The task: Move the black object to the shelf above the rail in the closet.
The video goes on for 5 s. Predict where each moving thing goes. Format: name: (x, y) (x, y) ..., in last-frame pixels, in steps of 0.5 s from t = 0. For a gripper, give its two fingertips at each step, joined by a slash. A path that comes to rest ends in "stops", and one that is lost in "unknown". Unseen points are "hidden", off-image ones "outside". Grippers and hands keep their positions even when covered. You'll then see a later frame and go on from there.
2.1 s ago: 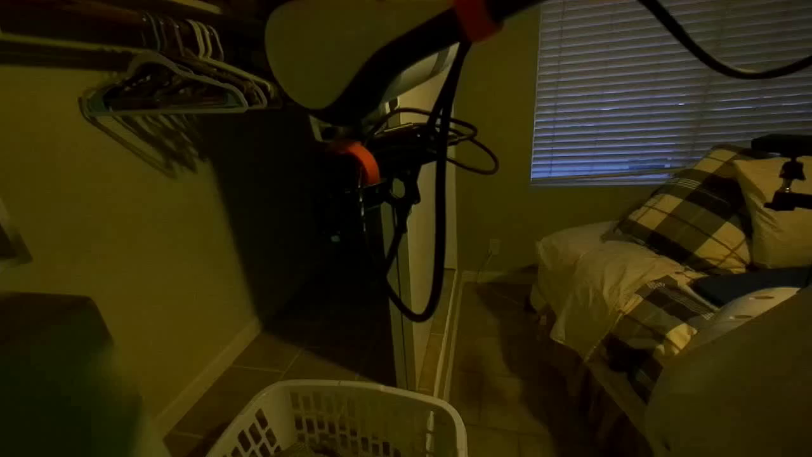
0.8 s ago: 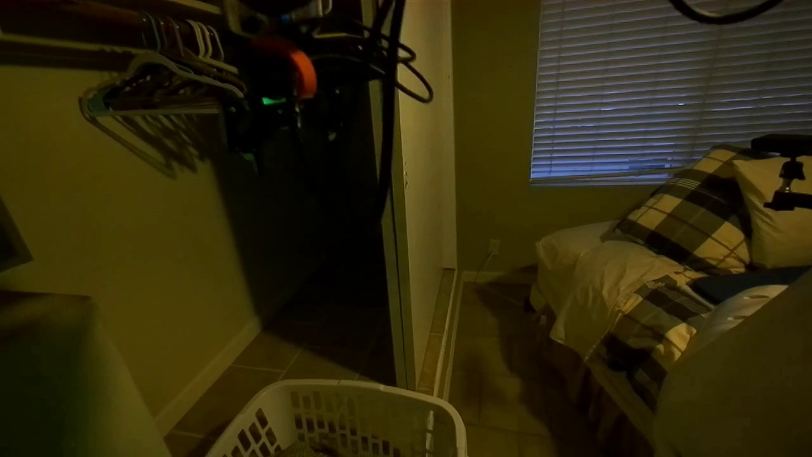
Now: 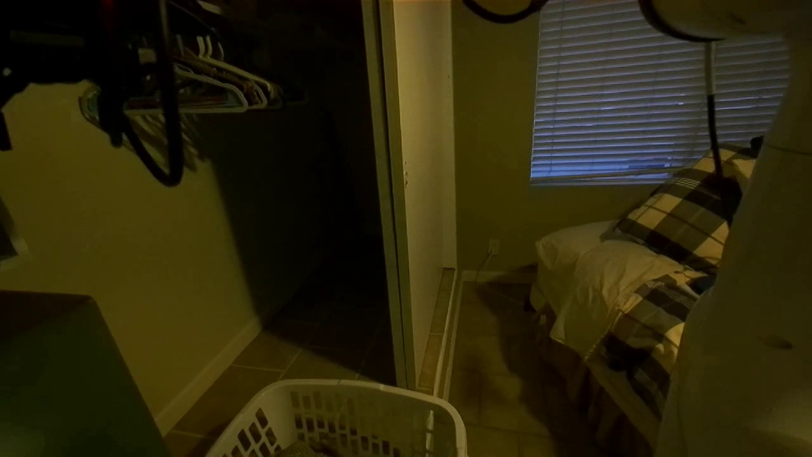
gripper: (107, 130)/(5, 143) (85, 121)/outside outside outside outside outside outside outside outside outside outside

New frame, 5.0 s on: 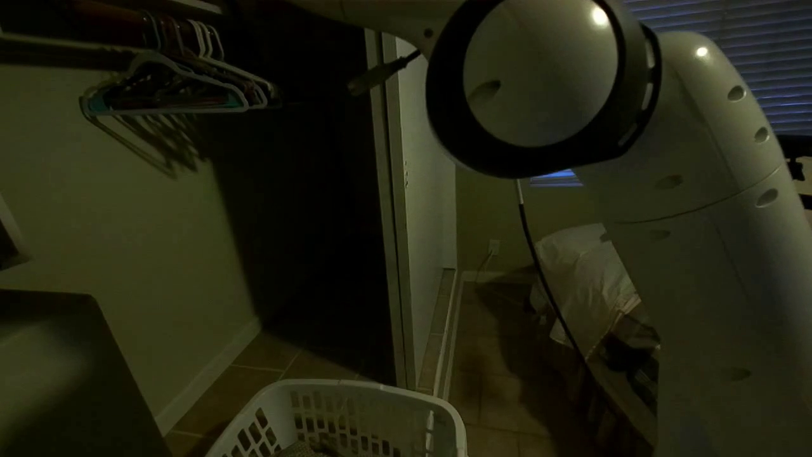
gripper: outside outside (4, 12)/outside outside outside outside outside outside outside outside outside

